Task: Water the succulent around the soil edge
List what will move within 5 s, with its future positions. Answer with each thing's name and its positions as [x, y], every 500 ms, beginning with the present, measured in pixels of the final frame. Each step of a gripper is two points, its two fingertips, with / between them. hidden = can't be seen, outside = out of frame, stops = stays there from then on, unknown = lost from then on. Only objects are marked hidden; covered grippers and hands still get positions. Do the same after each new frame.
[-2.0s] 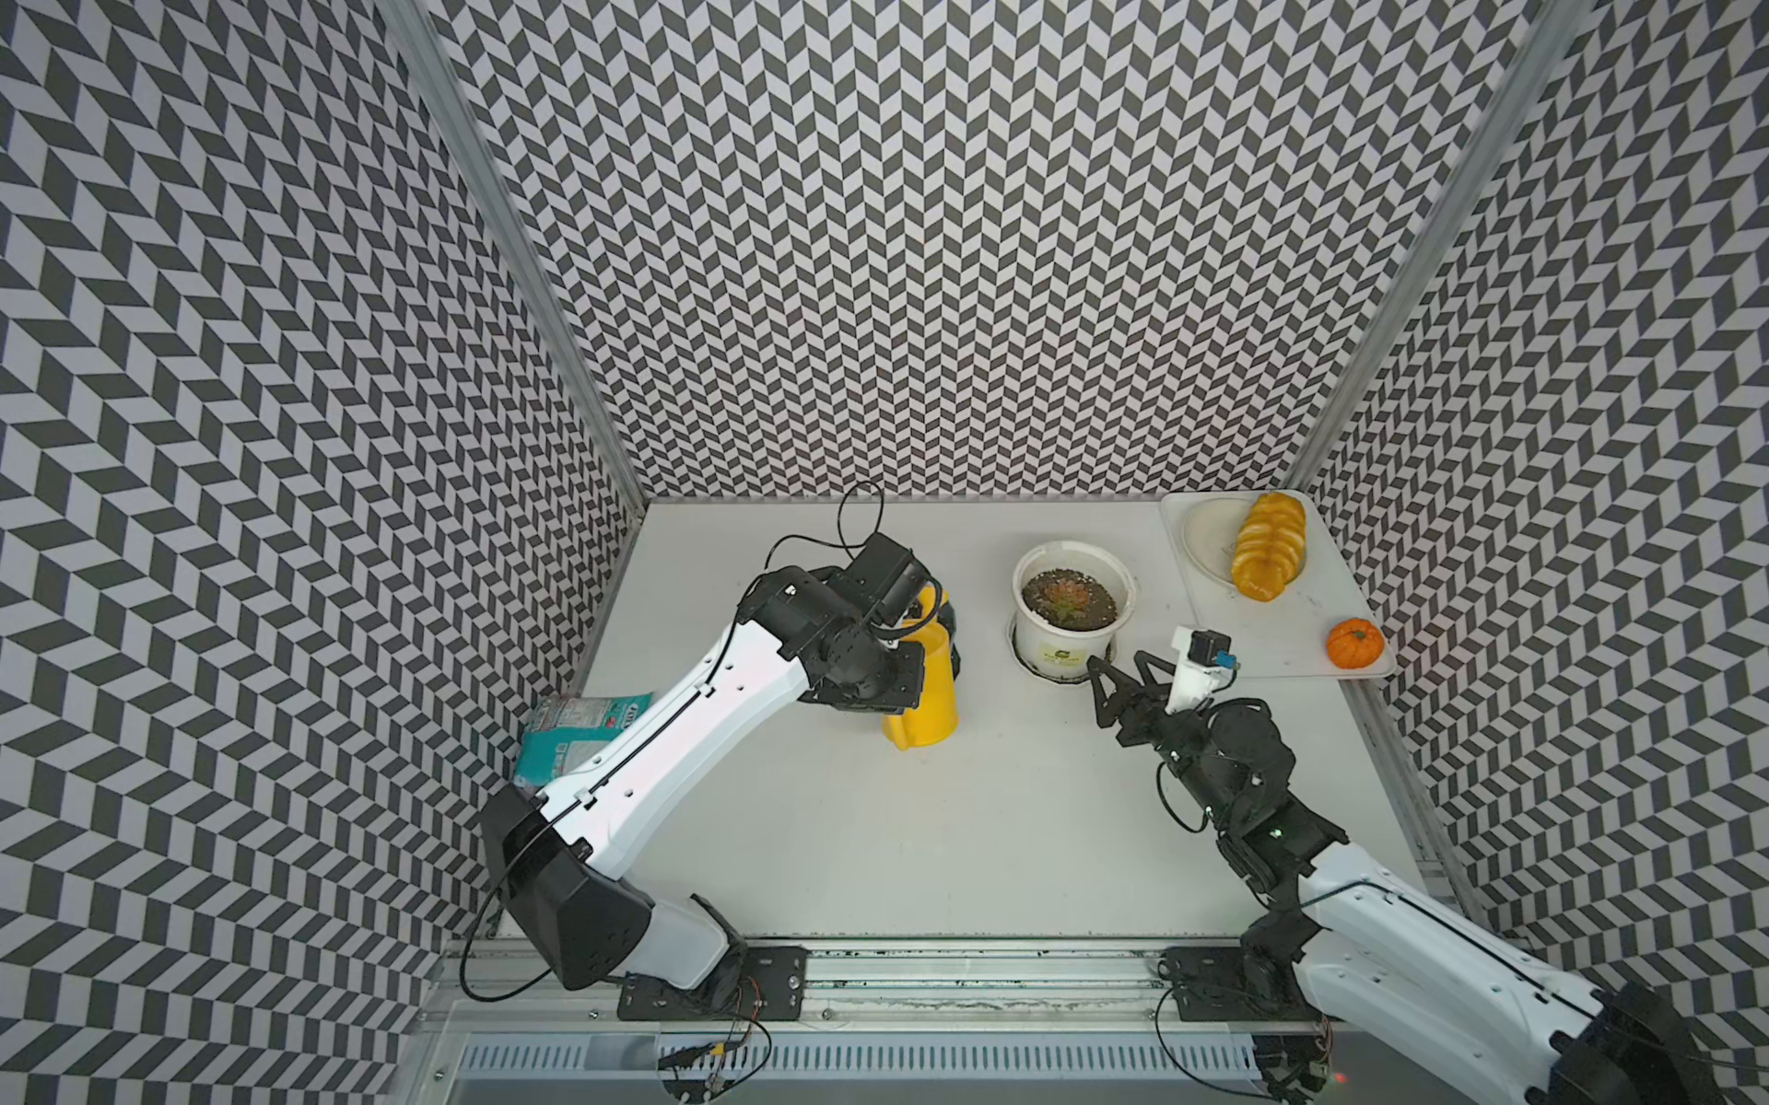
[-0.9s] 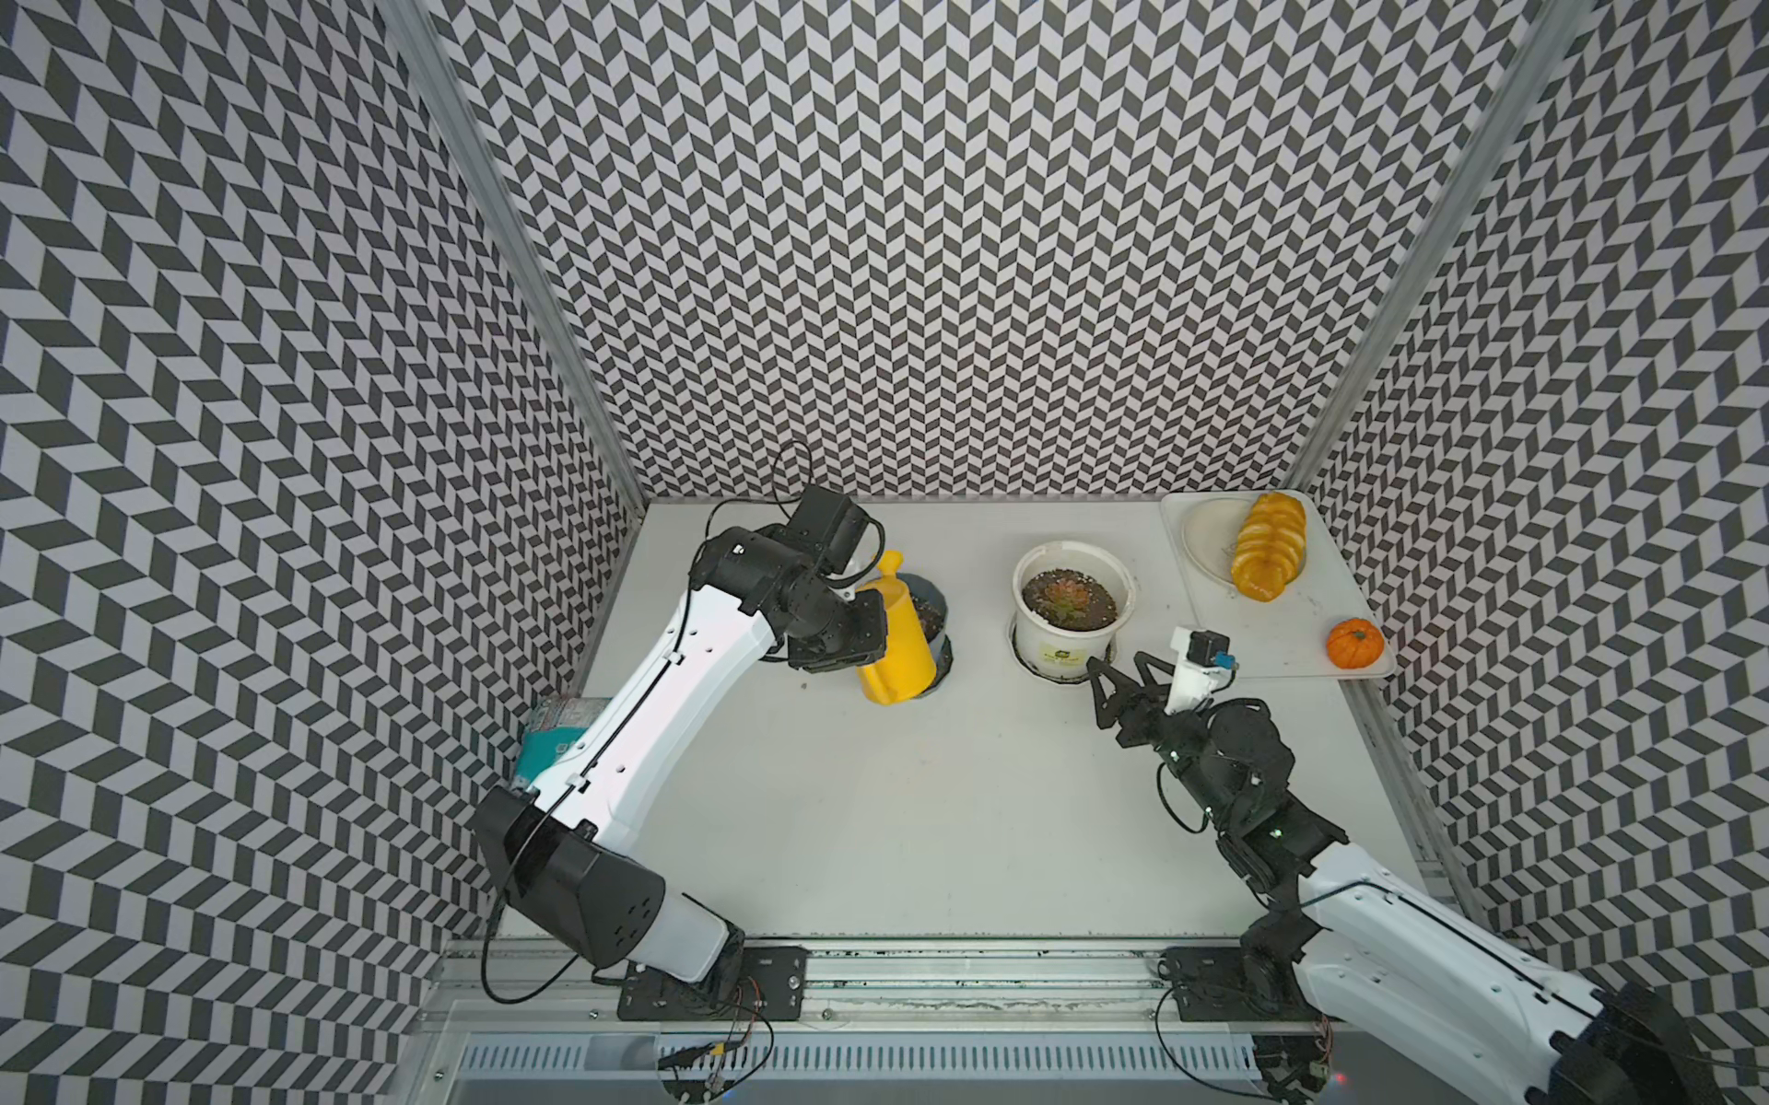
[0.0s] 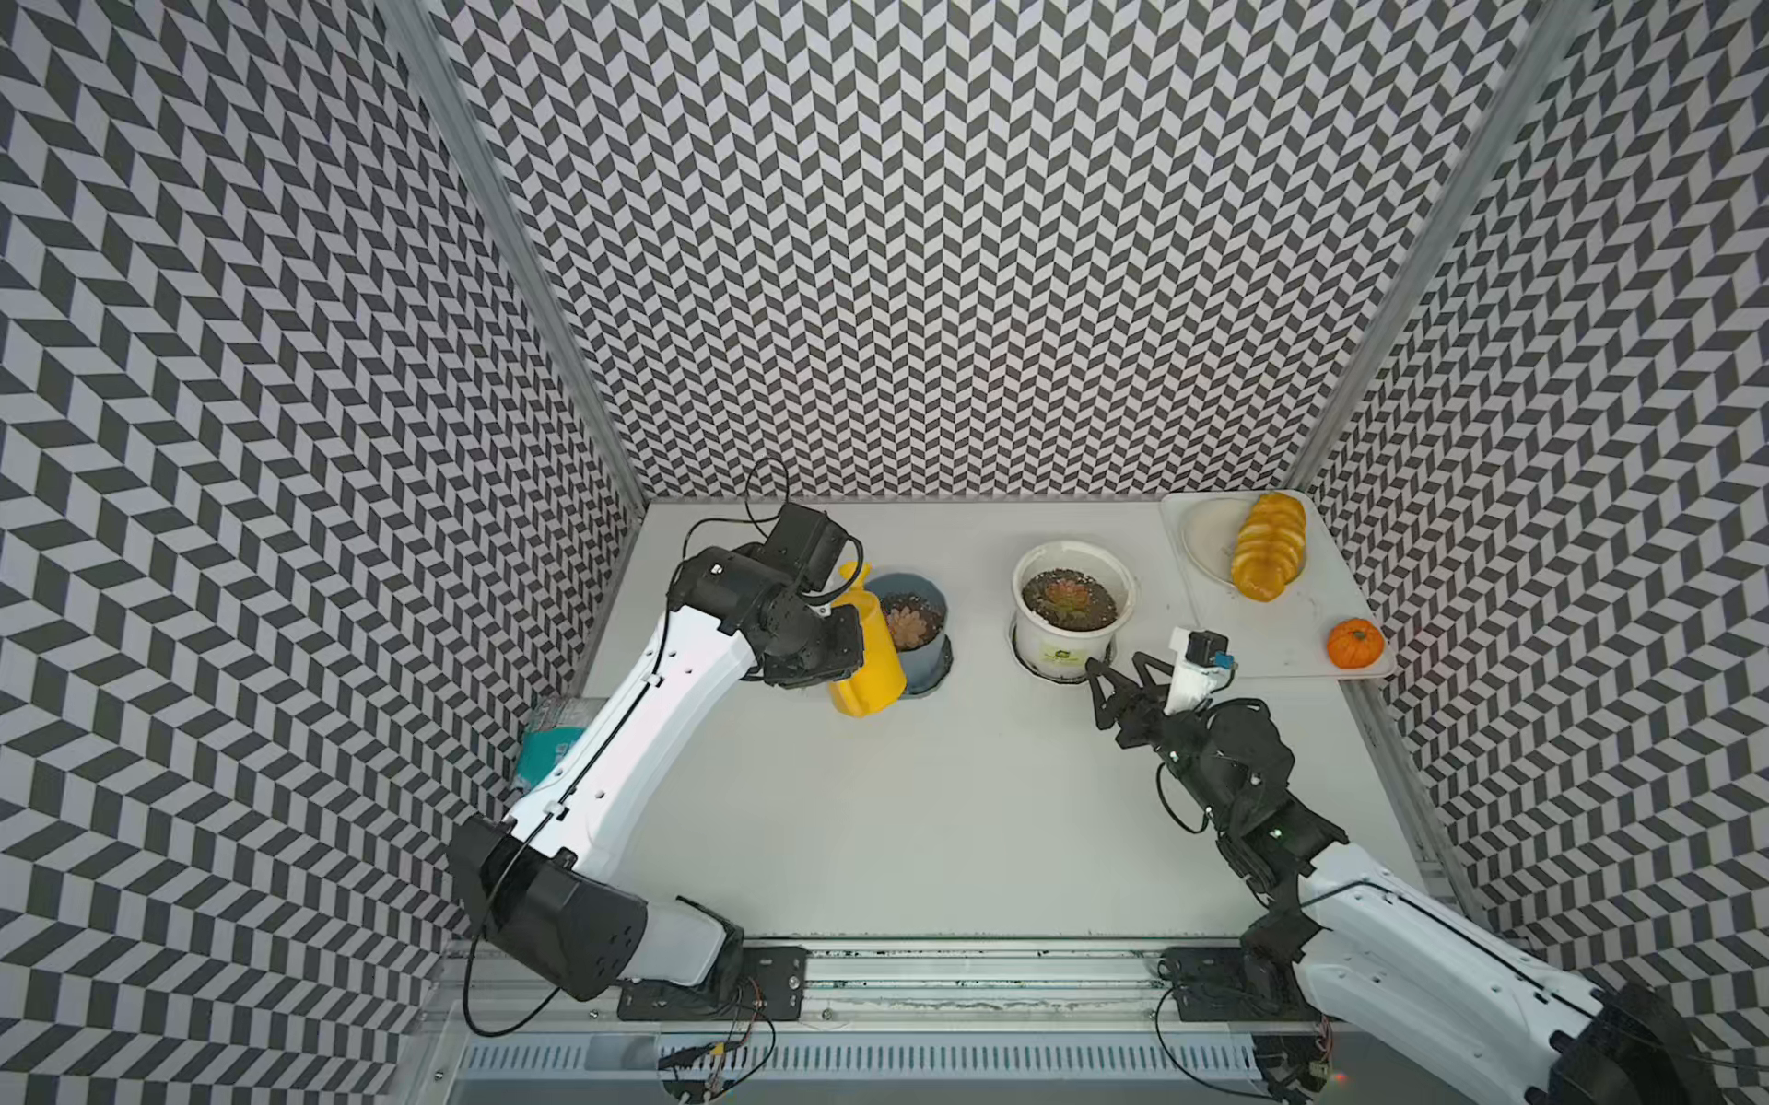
yellow watering can: [862, 655] [862, 682] [862, 693] [869, 710] [872, 718] [877, 722] [885, 727] [905, 751] [934, 793] [939, 803] [963, 777]
robot's left gripper: [841, 670]/[854, 667] [838, 701]/[851, 698] [839, 717]/[852, 715] [844, 732]/[858, 730] [847, 740]/[861, 739] [850, 747]/[864, 746] [852, 746]/[865, 746] [864, 785]/[877, 790] [886, 820]/[899, 828] [895, 839]/[908, 845] [934, 815]/[947, 818]

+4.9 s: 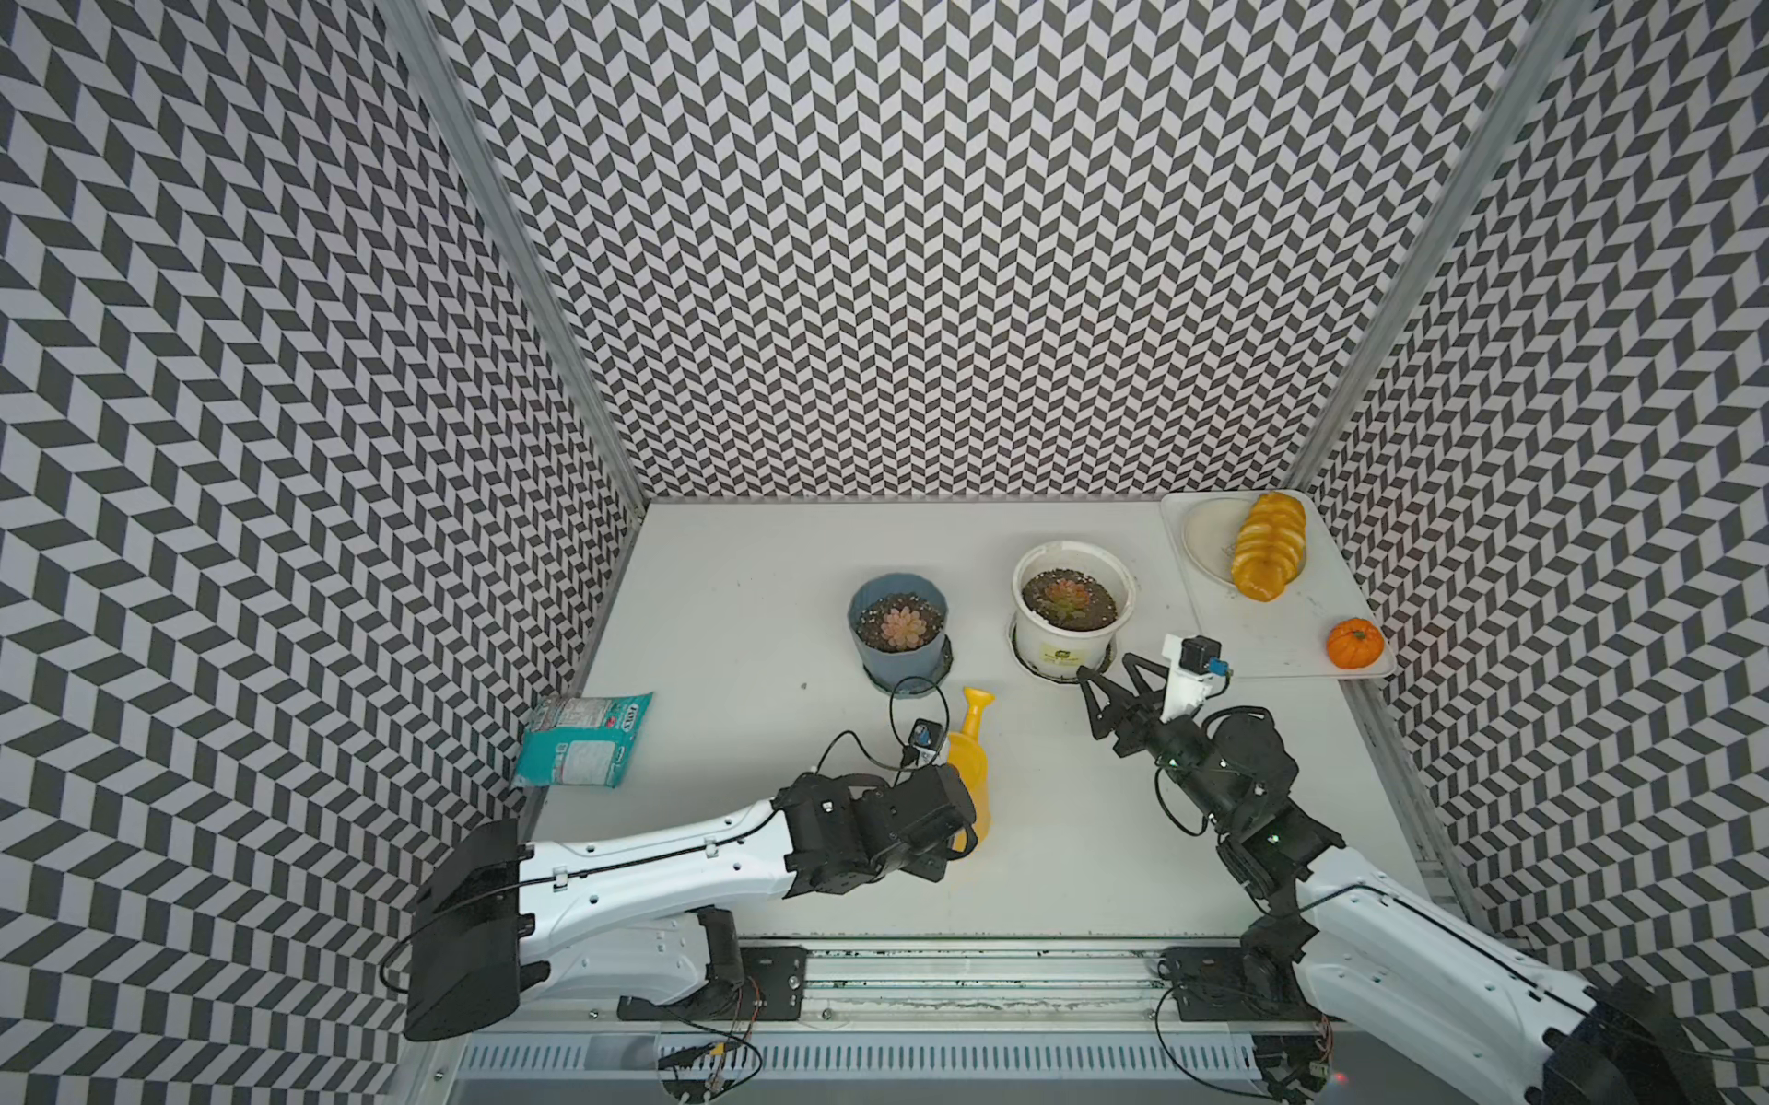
yellow watering can: [959, 787] [978, 735] stops
robot's left gripper: [926, 822]/[938, 826] [952, 789]/[965, 791] [948, 788]/[984, 795] [954, 769]/[1002, 784] [854, 727]/[936, 742] [792, 724]/[874, 730] [778, 655]/[858, 646] [724, 602]/[792, 580] [693, 640]/[765, 617] [681, 615]/[747, 584] [666, 647]/[732, 616]
robot's right gripper: [1079, 670]/[1122, 658] [1079, 670]/[1122, 658] [1079, 670]/[1122, 659] [1082, 669]/[1126, 657] [1098, 672]/[1143, 663] [1134, 669]/[1184, 672] [1138, 669]/[1194, 678] [1156, 669]/[1215, 685] [1150, 670]/[1213, 690] [1204, 622]/[1265, 655] [1221, 629]/[1289, 655]

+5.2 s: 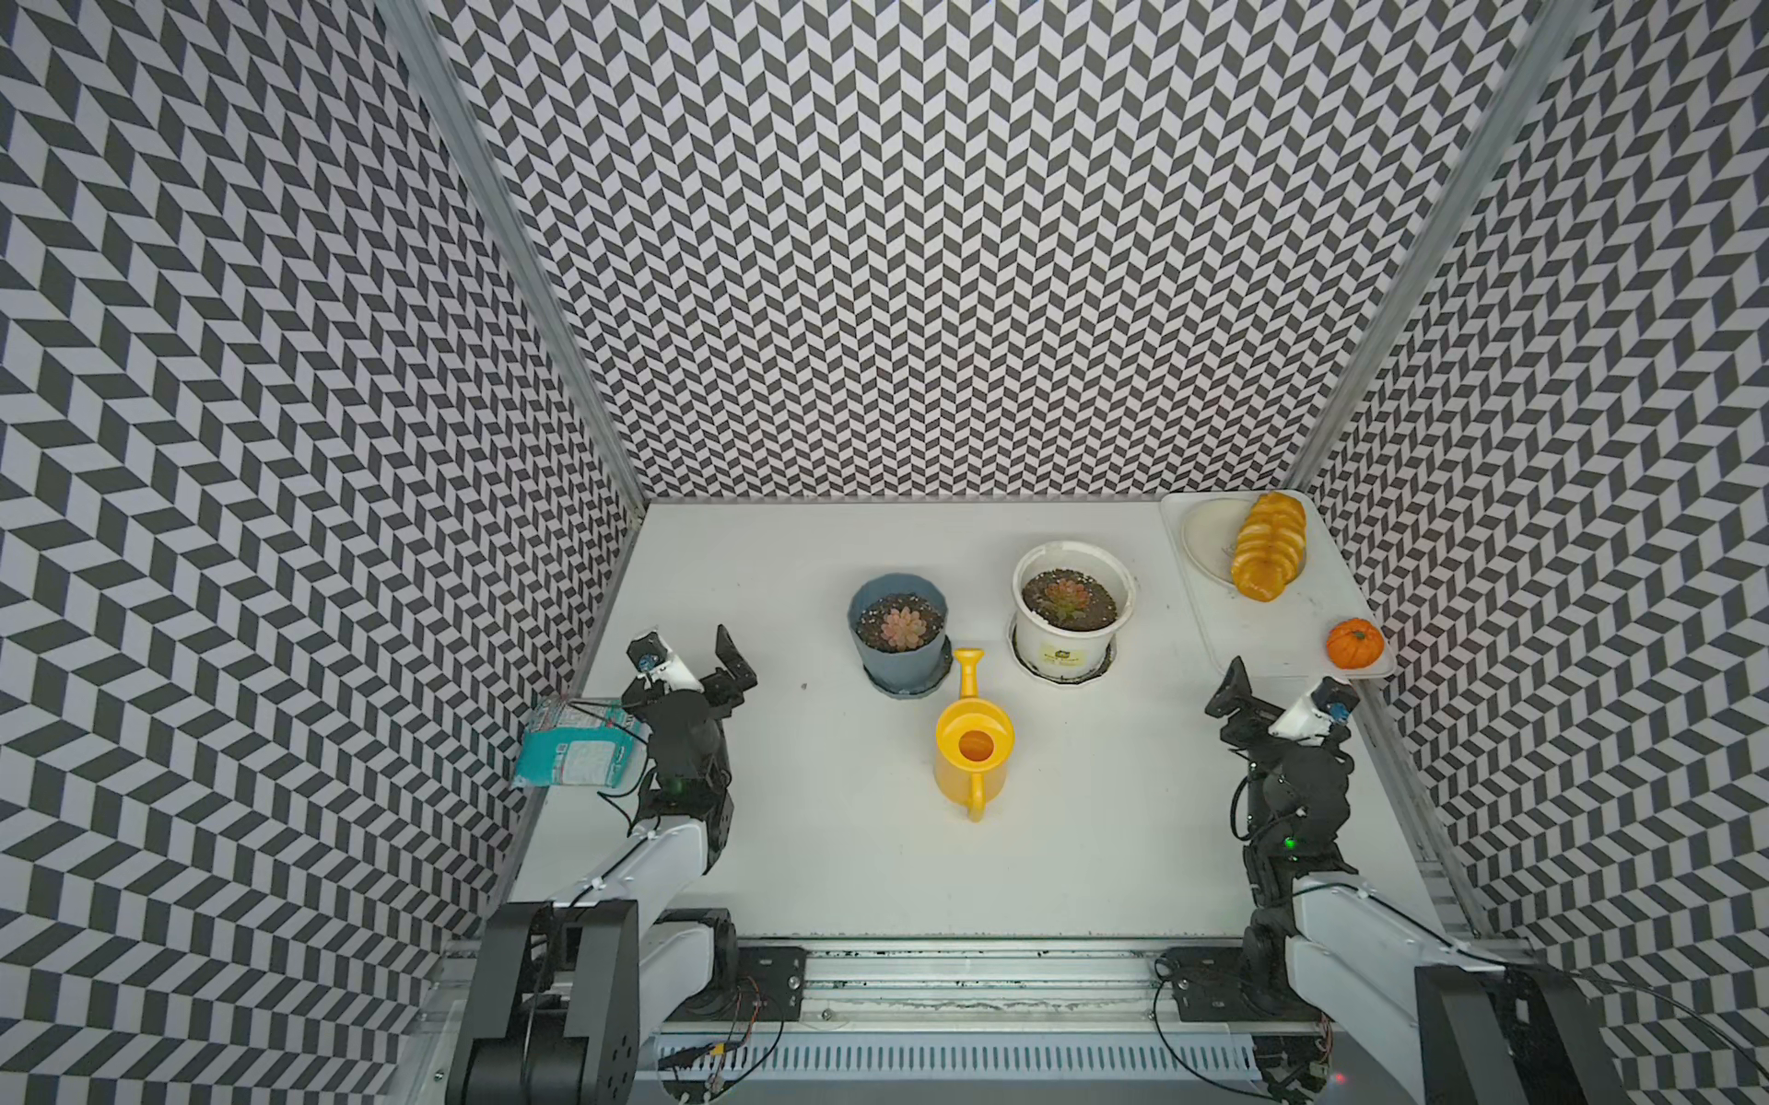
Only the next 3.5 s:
robot's left gripper: [651, 661]/[720, 629] [663, 662]/[734, 638] [669, 647]/[739, 629] [695, 645]/[767, 637] [716, 638]/[787, 639] [708, 627]/[778, 625] stops
robot's right gripper: [1236, 659]/[1307, 688] [1229, 653]/[1304, 678] [1195, 649]/[1269, 660] [1157, 654]/[1232, 648] [1166, 637]/[1242, 639] [1184, 618]/[1257, 630] stops

